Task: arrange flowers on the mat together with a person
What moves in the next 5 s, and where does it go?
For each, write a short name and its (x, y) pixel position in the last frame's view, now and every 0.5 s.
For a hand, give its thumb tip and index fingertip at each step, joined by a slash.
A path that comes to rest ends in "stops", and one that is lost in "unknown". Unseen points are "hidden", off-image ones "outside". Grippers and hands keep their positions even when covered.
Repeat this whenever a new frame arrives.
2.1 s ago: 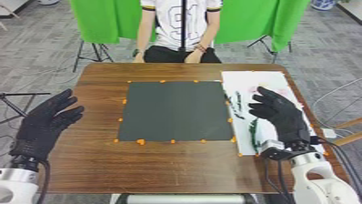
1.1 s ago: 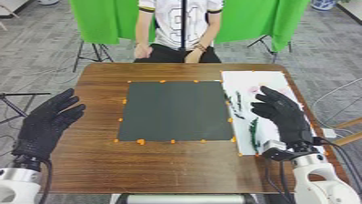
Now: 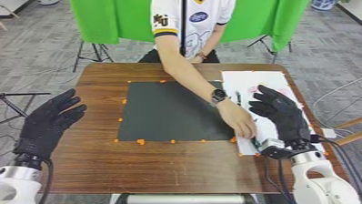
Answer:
green leafy sprig: (254, 135) (164, 124) (144, 125) stops
right black-gloved robot hand: (249, 109)/(249, 103) (250, 109)/(250, 103) (249, 108)/(248, 102) (247, 110)/(246, 103) (245, 111)/(244, 104) (255, 109)/(254, 100) (281, 112)/(289, 103) (299, 128)/(316, 118) (301, 139)/(317, 129) (297, 142)/(310, 133) (296, 140)/(304, 132)
human hand with watch on the left: (253, 127)/(254, 135) (169, 110)/(167, 118) (149, 114)/(145, 124) (148, 115)/(145, 124) (143, 78)/(136, 83) (140, 61)/(133, 64) (140, 61)/(136, 64) stops

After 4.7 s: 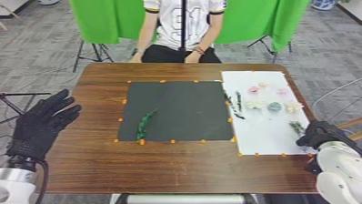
thin branched sprig: (301, 133) (296, 130) (252, 95) (194, 110) (169, 119) (165, 124) (162, 129) stops
left black-gloved robot hand: (78, 114)/(80, 107) (78, 115)/(80, 108) (78, 116)/(80, 109) (81, 118)/(84, 111) (83, 119)/(86, 112) stops
right black-gloved robot hand: (297, 143)/(307, 135) (295, 138)/(303, 131) (252, 101)/(261, 97) (200, 111)/(205, 107) (177, 117)/(181, 114) (172, 120)/(177, 118) (168, 122)/(174, 123) (167, 130)/(173, 127) (165, 135)/(172, 129) (162, 134)/(169, 128) (162, 130)/(169, 125)

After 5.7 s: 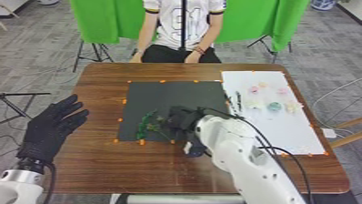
dark forked sprig: (235, 105) (235, 105) (235, 105) (235, 105) (235, 105) (235, 105) (235, 105) (232, 106) (221, 113) (210, 119) (201, 125)
left black-gloved robot hand: (86, 119)/(89, 112) (86, 119)/(88, 112) (86, 118)/(88, 112) (86, 119)/(89, 112) (83, 119)/(86, 112) (79, 120)/(81, 112) (80, 118)/(82, 111) (84, 118)/(87, 112) stops
right black-gloved robot hand: (161, 125)/(169, 121) (164, 129)/(171, 124) (161, 132)/(167, 125) (164, 128)/(170, 120) (208, 112)/(214, 103) (270, 99)/(272, 91) (277, 111)/(280, 103) (275, 114)/(278, 106) (271, 113)/(274, 106) (267, 113)/(270, 106) (264, 112)/(266, 105)
human hand with watch on the left: (141, 61)/(136, 64) (141, 61)/(136, 64) (141, 61)/(136, 64) (141, 61)/(136, 64) (141, 61)/(136, 64) (144, 56)/(140, 60) (170, 51)/(170, 56) (227, 97)/(231, 99) (217, 105)/(219, 110) (207, 113)/(206, 121) (194, 114)/(191, 123)

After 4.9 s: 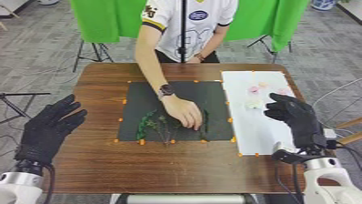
white flower: (255, 104) (255, 104) (255, 104) (255, 104) (255, 104) (255, 104) hidden hidden (165, 89) (135, 113) (125, 123)
left black-gloved robot hand: (84, 119)/(87, 112) (83, 118)/(86, 112) (83, 118)/(86, 111) (83, 117)/(86, 111) (83, 117)/(85, 110) (81, 116)/(84, 109) (81, 115)/(84, 108) (75, 114)/(78, 107) (68, 117)/(73, 111) (72, 114)/(76, 107) (74, 111)/(79, 104)
right black-gloved robot hand: (264, 113)/(266, 105) (262, 111)/(264, 104) (260, 109)/(261, 102) (254, 103)/(259, 92) (251, 103)/(256, 90) (246, 110)/(251, 98) (251, 109)/(251, 101) (242, 98)/(240, 91) (167, 92)/(159, 80) (130, 113)/(123, 105) (117, 122)/(110, 116)
human hand with watch on the left: (199, 120)/(197, 129) (172, 93)/(167, 100) (146, 66)/(138, 70) (140, 61)/(134, 64) stops

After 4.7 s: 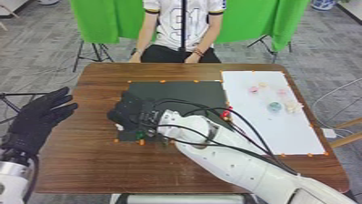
blue flower: (274, 107) (274, 107) (274, 107) (274, 107) (274, 107) (274, 107) hidden hidden hidden (247, 88) (186, 93)
left black-gloved robot hand: (73, 112)/(78, 105) (75, 111)/(80, 104) (75, 110)/(80, 103) (75, 112)/(79, 106) (74, 115)/(78, 108) (79, 118)/(83, 112) (80, 118)/(84, 112) (80, 119)/(84, 112) (81, 120)/(84, 114) stops
right black-gloved robot hand: (115, 121)/(109, 115) (118, 122)/(111, 116) (115, 120)/(121, 111) (125, 106)/(126, 98) (135, 93)/(130, 85) (230, 87)/(226, 79) (257, 106)/(256, 97) (260, 117)/(260, 108) (264, 119)/(265, 110) (269, 121)/(269, 112) (267, 122)/(268, 113)
human hand with watch on the left: (140, 61)/(135, 64) (140, 61)/(135, 64) (140, 61)/(135, 64) (140, 61)/(135, 64) (140, 61)/(135, 64) (140, 61)/(135, 64) (141, 60)/(136, 63) (165, 65)/(161, 68) (202, 73)/(201, 77) (240, 81)/(241, 87) (190, 88)/(186, 94)

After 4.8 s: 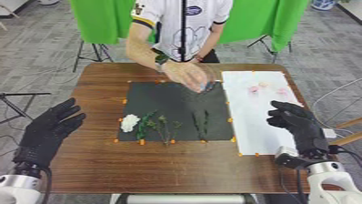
blue flower: (203, 87) (162, 101) (146, 107) stops
cream flower: hidden hidden hidden (294, 107) (294, 107) (294, 107) (268, 103) (222, 98) (180, 103) (158, 111) (154, 115)
right black-gloved robot hand: (268, 122)/(268, 113) (267, 121)/(267, 112) (265, 119)/(266, 110) (275, 107)/(275, 100) (285, 103)/(289, 89) (289, 109)/(296, 95) (266, 107)/(270, 97) (225, 99)/(225, 90) (183, 101)/(180, 92) (160, 108)/(155, 98) (156, 113)/(149, 102)
human hand with watch on the left: (205, 83)/(203, 90) (167, 96)/(162, 101) (148, 69)/(142, 75) (149, 55)/(142, 60) (151, 61)/(144, 64) stops

